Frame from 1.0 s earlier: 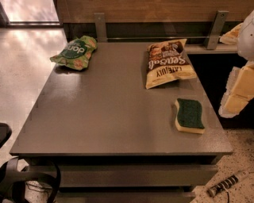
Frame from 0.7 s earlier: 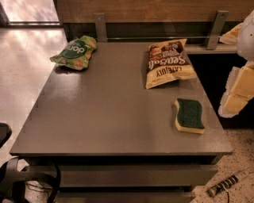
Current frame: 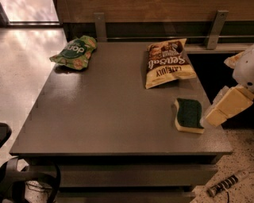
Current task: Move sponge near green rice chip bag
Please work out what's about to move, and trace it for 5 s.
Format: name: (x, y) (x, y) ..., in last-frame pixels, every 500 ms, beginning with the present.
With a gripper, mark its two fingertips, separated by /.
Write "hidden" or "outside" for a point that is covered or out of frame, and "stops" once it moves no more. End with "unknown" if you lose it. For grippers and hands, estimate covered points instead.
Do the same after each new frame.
green and yellow sponge: (190, 116) (190, 116) (190, 116) (190, 114) (190, 110) (190, 109) (192, 107) (192, 97) (190, 67) (165, 46) (143, 43)
robot gripper with yellow padded fingers: (204, 123)/(225, 62) (185, 133)/(222, 90) (174, 128)/(217, 98) (169, 121)/(214, 97) (168, 114)/(206, 98) (170, 112)/(204, 97) (173, 109)/(205, 96) (173, 100)/(205, 85) (171, 72)/(204, 53) (147, 52)/(178, 32) (127, 49)/(155, 30)

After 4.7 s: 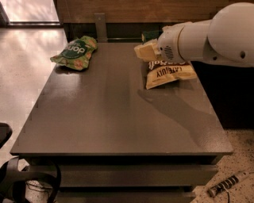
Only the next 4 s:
green and yellow sponge: (152, 43) (139, 43) (131, 42) (125, 43) (118, 48) (114, 50) (110, 52) (109, 53) (106, 56)
robot gripper with yellow padded fingers: (136, 49)/(164, 29) (123, 50)/(150, 30) (117, 48)/(141, 30) (113, 47)/(135, 32) (106, 52)/(127, 37) (102, 54)/(123, 39) (99, 56)/(118, 42) (97, 58)/(117, 42) (92, 63)/(113, 45)

